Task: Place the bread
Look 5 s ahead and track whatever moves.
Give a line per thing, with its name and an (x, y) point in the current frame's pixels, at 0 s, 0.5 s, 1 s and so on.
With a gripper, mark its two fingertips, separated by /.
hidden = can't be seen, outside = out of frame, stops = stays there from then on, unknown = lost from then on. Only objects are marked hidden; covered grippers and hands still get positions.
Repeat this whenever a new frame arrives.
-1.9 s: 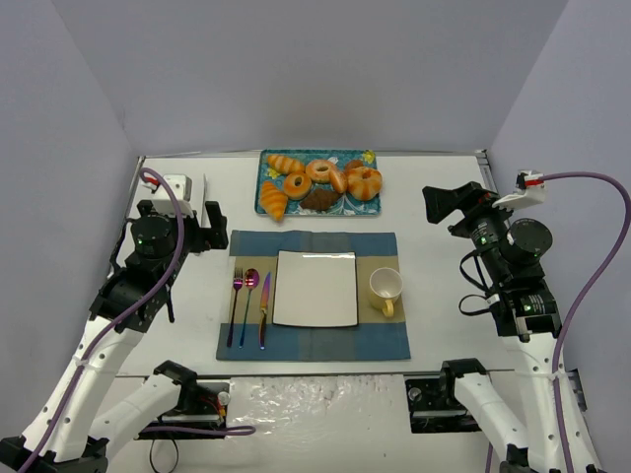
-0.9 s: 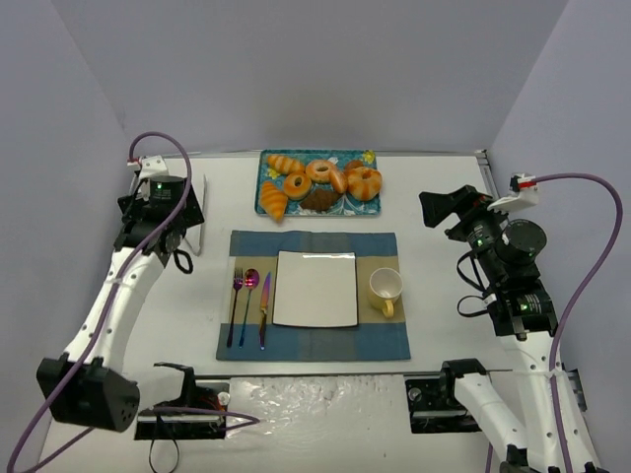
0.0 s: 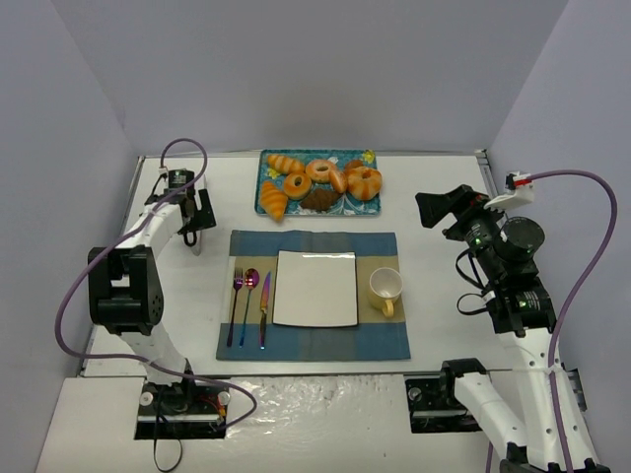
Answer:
metal tongs: (190, 214) (190, 214) (190, 214) (190, 214) (190, 214) (190, 214) (189, 214) (190, 215) (190, 208) (189, 205) (188, 200)
left gripper: (159, 196)/(204, 190) (160, 200)/(202, 194) (162, 200)/(202, 194) (163, 198)/(203, 192) (164, 198)/(202, 191) (164, 196)/(200, 189) (168, 195)/(196, 190) (170, 195)/(195, 191) (170, 187)/(194, 183) (168, 182)/(193, 179) (165, 177)/(192, 174)

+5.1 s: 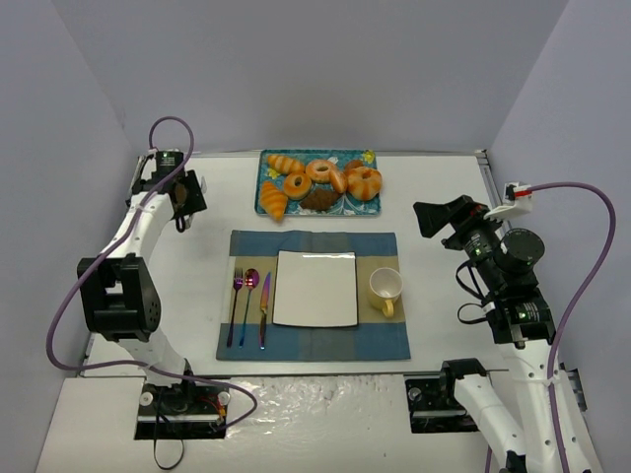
metal tongs: (187, 199) (215, 187) (238, 191) (256, 195) (260, 197) (262, 199) (263, 200) stops
left gripper: (165, 175)/(191, 172) (195, 160)/(222, 159) (222, 162)/(247, 163) (246, 170)/(268, 173) (251, 174)/(273, 178) (255, 178)/(276, 182) (256, 179)/(278, 183) (259, 183)/(281, 187) stops

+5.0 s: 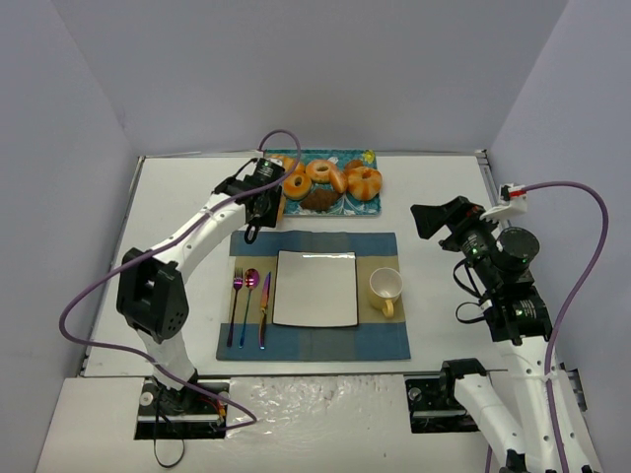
metal tongs: (265, 204) (264, 201) (276, 213) (296, 266) (304, 289) (303, 294) (300, 296) (298, 298) (296, 295) (293, 272) (243, 213)
golden croissant: (273, 198) (274, 195) (297, 195) (318, 250) (328, 276) (326, 281) (323, 283) stops
left gripper: (260, 183)/(279, 187) (259, 179)/(278, 183) (270, 188)/(290, 195) (295, 247)/(313, 260) (306, 272)/(321, 287) (305, 277)/(320, 292) (302, 279)/(318, 294) (300, 281)/(317, 296) (296, 279)/(315, 296) (288, 255)/(309, 270) (233, 190)/(259, 194)

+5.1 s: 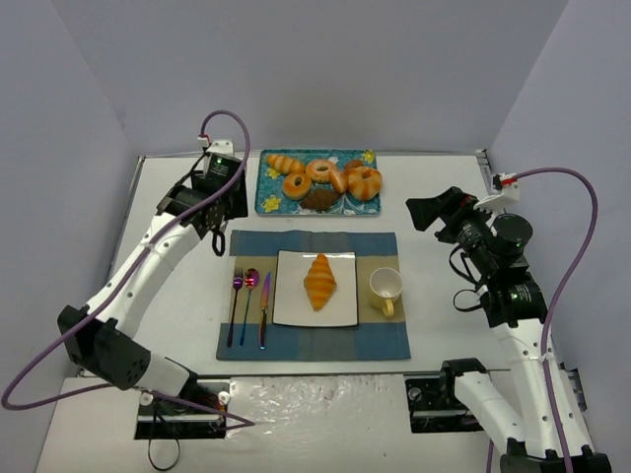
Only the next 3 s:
metal tongs: (226, 195) (211, 199) (201, 207) (192, 215) stops
left gripper: (216, 169)/(243, 171) (196, 174)/(224, 173) (182, 184)/(211, 180) (168, 193)/(199, 186) (161, 190)/(197, 181) (176, 175)/(220, 171) (201, 158)/(253, 160)

